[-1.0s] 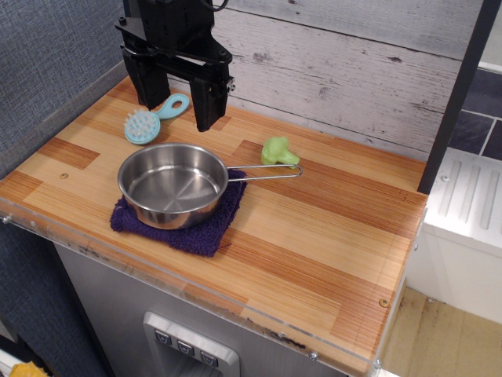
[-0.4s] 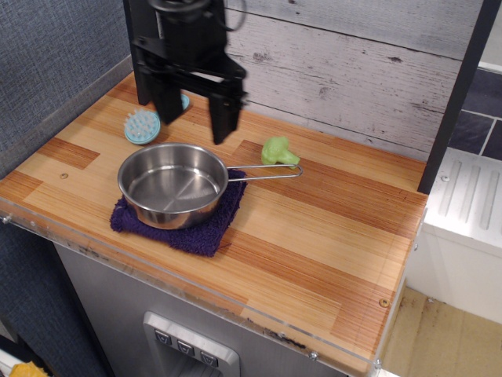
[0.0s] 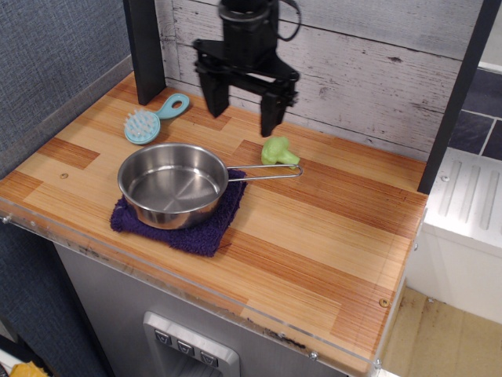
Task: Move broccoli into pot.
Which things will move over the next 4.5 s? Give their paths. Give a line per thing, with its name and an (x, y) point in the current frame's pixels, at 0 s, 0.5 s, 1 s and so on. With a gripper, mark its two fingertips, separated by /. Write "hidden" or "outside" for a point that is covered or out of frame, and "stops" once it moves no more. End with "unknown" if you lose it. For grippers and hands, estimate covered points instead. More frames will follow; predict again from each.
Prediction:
green toy broccoli: (278, 152) (278, 152) (278, 152) (280, 151) (271, 138) (236, 117) (173, 126) (154, 152) (171, 178) (171, 178)
black robot gripper: (217, 117)/(266, 137) (237, 125)/(286, 143) (244, 146)/(293, 164) (253, 161)/(297, 176) (248, 151)/(291, 164) (212, 131)/(258, 143) (152, 144)/(199, 155) (130, 158)/(176, 170) (132, 139)/(184, 155) (122, 97)/(177, 110)

